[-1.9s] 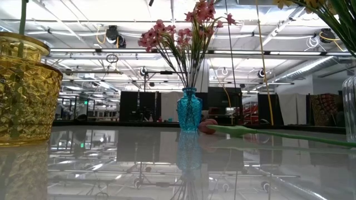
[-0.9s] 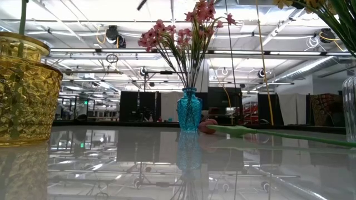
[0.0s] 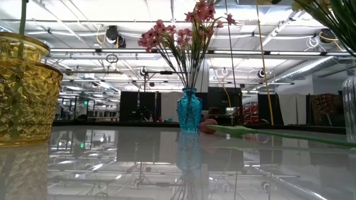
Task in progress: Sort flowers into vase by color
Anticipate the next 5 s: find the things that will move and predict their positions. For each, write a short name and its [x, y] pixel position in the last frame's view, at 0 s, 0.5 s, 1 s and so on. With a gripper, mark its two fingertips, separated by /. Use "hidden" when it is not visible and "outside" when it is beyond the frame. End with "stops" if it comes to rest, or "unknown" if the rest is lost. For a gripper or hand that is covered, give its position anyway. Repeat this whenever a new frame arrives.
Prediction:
flower with thick green stem: hidden [45, 2] [47, 2] [58, 7] [42, 10] [48, 16] [49, 22] [42, 24] [47, 31] stops
robot's right gripper: outside outside outside outside outside outside outside outside outside outside outside/[209, 16]

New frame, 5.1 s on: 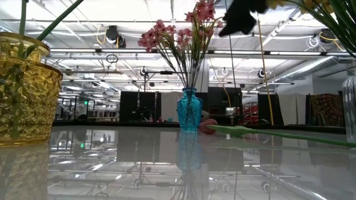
pink tulip with green stem: [261, 132] [261, 132] [261, 132] [261, 133] [261, 134] [253, 127] [235, 110] [209, 76] [174, 18] [169, 10] [169, 5]
bunch of yellow flowers: [335, 21] [337, 24] [338, 27] [344, 25] [345, 25] [344, 23] [340, 18] [336, 15] [330, 14] stops
robot's right gripper: [224, 20]/[220, 35] [224, 82]/[227, 92] [236, 119]/[241, 122] [239, 118]/[243, 122] [239, 135]/[242, 135] [230, 129]/[231, 129] [211, 112]/[211, 112] [173, 51]/[173, 52] outside outside outside

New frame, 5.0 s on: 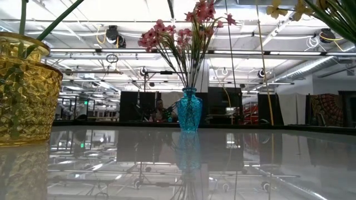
pink tulip with green stem: [170, 6] [161, 1] [159, 1] [160, 2] [155, 3] [147, 3] hidden hidden [22, 14] [28, 20] [29, 31]

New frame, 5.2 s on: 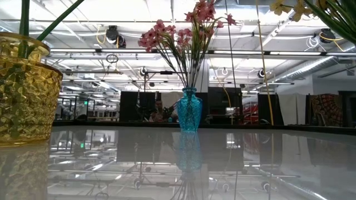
pink tulip with green stem: [26, 36] [18, 42] [18, 42] [18, 44] [17, 46] [20, 47] [21, 47] [15, 47] stops
flower with thick green stem: [47, 31] [47, 31] [47, 31] [45, 32] [43, 32] [40, 33] [36, 34] [33, 34] stops

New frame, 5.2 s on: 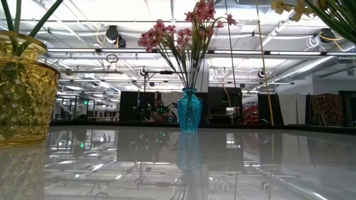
robot's left gripper: outside outside [117, 6]/[117, 6] [106, 19]/[106, 19] [104, 35]/[104, 35] [103, 43]/[103, 43] [98, 45]/[98, 45] [91, 46]/[91, 46] [89, 48]/[89, 48] [91, 50]/[91, 50] [91, 51]/[91, 51]
robot's right gripper: outside outside [306, 1]/[306, 1] [295, 15]/[295, 15] [287, 28]/[287, 28] [284, 35]/[284, 35] [284, 46]/[284, 46] [284, 51]/[284, 51] [285, 48]/[285, 48] [282, 45]/[282, 45] [287, 47]/[287, 47]

